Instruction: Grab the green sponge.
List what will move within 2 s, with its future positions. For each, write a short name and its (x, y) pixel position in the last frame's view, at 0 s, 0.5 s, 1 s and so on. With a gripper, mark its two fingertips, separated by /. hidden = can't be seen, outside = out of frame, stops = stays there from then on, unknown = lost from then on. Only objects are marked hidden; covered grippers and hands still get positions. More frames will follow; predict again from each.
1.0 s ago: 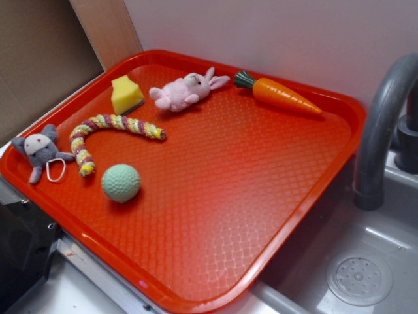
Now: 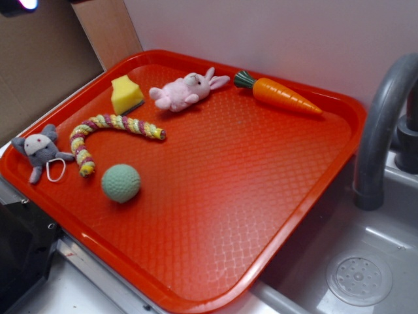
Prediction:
robot's right gripper: (35, 8)/outside (83, 39)/(130, 23) (109, 75)/(151, 64) (109, 94)/(149, 84) (117, 100)/(145, 94)

